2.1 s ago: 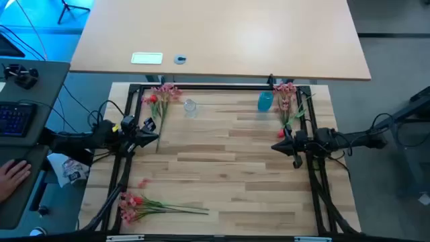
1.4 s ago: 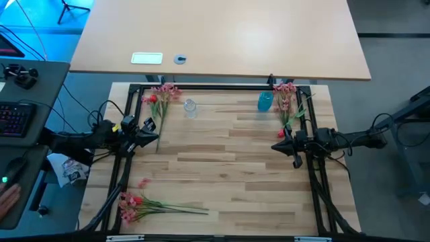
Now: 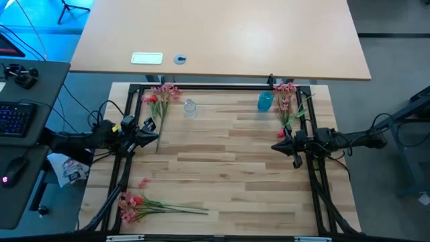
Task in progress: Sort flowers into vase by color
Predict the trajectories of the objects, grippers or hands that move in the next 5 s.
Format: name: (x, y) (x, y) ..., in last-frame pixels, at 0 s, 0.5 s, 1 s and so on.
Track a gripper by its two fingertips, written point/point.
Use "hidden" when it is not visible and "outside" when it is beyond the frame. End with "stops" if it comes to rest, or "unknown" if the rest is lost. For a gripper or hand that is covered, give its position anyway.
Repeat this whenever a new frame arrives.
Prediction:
red tulip: (153, 113) (153, 113) (153, 113) (153, 113) (153, 113) (153, 113) (153, 113) (153, 112) (151, 101) (159, 65) (173, 66)
robot's left gripper: (159, 137)/(159, 137) (160, 128)/(160, 128) (153, 100)/(153, 100) (176, 108)/(176, 108) (152, 116)/(158, 116) (149, 114)/(156, 114) (150, 117)/(157, 117) (153, 117)/(156, 117) (147, 106)/(148, 106) (166, 63)/(166, 63) (183, 63)/(183, 63)

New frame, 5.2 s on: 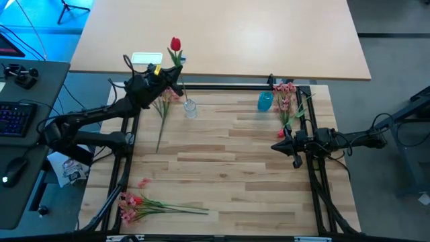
red tulip: (179, 66) (180, 70) (181, 73) (185, 87) stops
robot's left gripper: (182, 66)/(182, 66) (181, 72)/(181, 72) (184, 74)/(184, 74) (187, 80)/(189, 82) (182, 86)/(187, 93) (171, 95)/(176, 100) (172, 123)/(175, 128) (166, 165)/(166, 172) (164, 193)/(170, 197) (157, 204)/(166, 205) (160, 207)/(166, 210)

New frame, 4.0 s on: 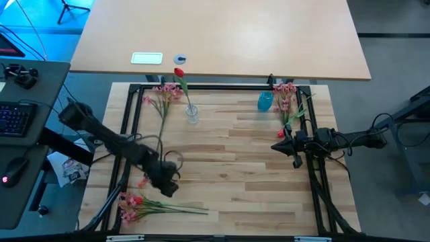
robot's left gripper: (164, 193)/(170, 197) (157, 204)/(166, 205) (160, 207)/(166, 210) (167, 201)/(166, 210) (171, 199)/(167, 209) (170, 200)/(167, 210) (171, 200)/(169, 210) (169, 199)/(167, 207) (170, 202)/(169, 207) stops

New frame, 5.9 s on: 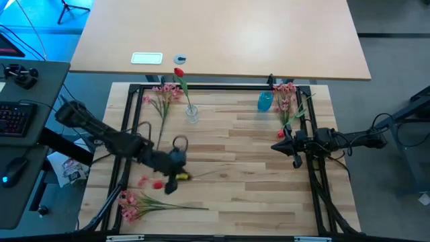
red tulip: (183, 179) (216, 147) (223, 139) (223, 132) (211, 129) (199, 126) (200, 125) (201, 125) (200, 125) (205, 121) (218, 118)
robot's left gripper: (192, 177)/(192, 177) (220, 147)/(220, 147) (229, 135)/(229, 135) (222, 128)/(222, 128) (205, 120)/(205, 120) (204, 119)/(204, 119) (205, 119)/(205, 119) (205, 119)/(205, 119) (205, 119)/(205, 118) (200, 109)/(199, 109) (174, 95)/(175, 98)
robot's right gripper: (271, 148)/(271, 147) (271, 147)/(271, 147) (287, 121)/(287, 121) (247, 125)/(247, 124) (216, 122)/(214, 109) (206, 121)/(203, 113) (207, 119)/(204, 112) (206, 113)/(206, 113) (206, 114)/(205, 113) (208, 114)/(208, 114) (233, 109)/(233, 109)

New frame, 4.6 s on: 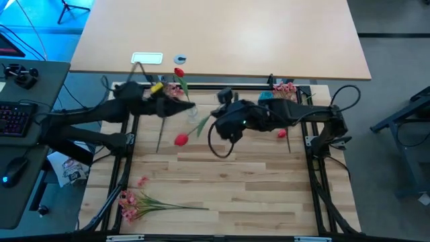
red tulip: (206, 120) (221, 118) (214, 106) (197, 89) (192, 82) (191, 84) (191, 86) (192, 94) (193, 103) stops
robot's left gripper: (194, 104)/(193, 104) (174, 98)/(175, 103) (172, 102)/(173, 109) (175, 107)/(175, 116) (166, 104)/(165, 113) (159, 100)/(157, 109) (157, 99)/(156, 108) (156, 98)/(154, 107) (156, 98)/(154, 107) (157, 99)/(155, 108) (162, 102)/(160, 111)
robot's right gripper: (212, 112)/(212, 112) (231, 115)/(231, 115) (215, 112)/(215, 112) (192, 88)/(192, 88) (191, 86)/(191, 86) (191, 87)/(191, 87) (191, 90)/(191, 90) (186, 96)/(190, 92) (187, 102)/(193, 90) (206, 105)/(209, 90) (236, 127)/(239, 114)

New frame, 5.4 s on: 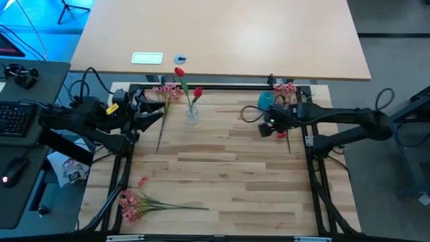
pinkish red tulip: (294, 118) (294, 118) (294, 118) (294, 118) (295, 116) (297, 114) (293, 114) (266, 121) (240, 129) (221, 135) (216, 141)
robot's left gripper: (165, 104)/(164, 113) (166, 104)/(164, 113) (166, 105)/(165, 113) (166, 103)/(165, 112) (166, 104)/(165, 112) (166, 103)/(164, 111) (165, 102)/(165, 110) (173, 106)/(173, 115) (195, 126)/(194, 134) (205, 138)/(202, 147) (199, 129)/(198, 141)
robot's right gripper: (263, 130)/(275, 127) (289, 119)/(300, 125) (292, 111)/(302, 118) (296, 111)/(301, 114) (293, 112)/(298, 115) (296, 114)/(296, 114) (300, 97)/(300, 98) (272, 85)/(272, 85) (237, 119)/(237, 119) (225, 126)/(225, 126) (218, 134)/(218, 134)

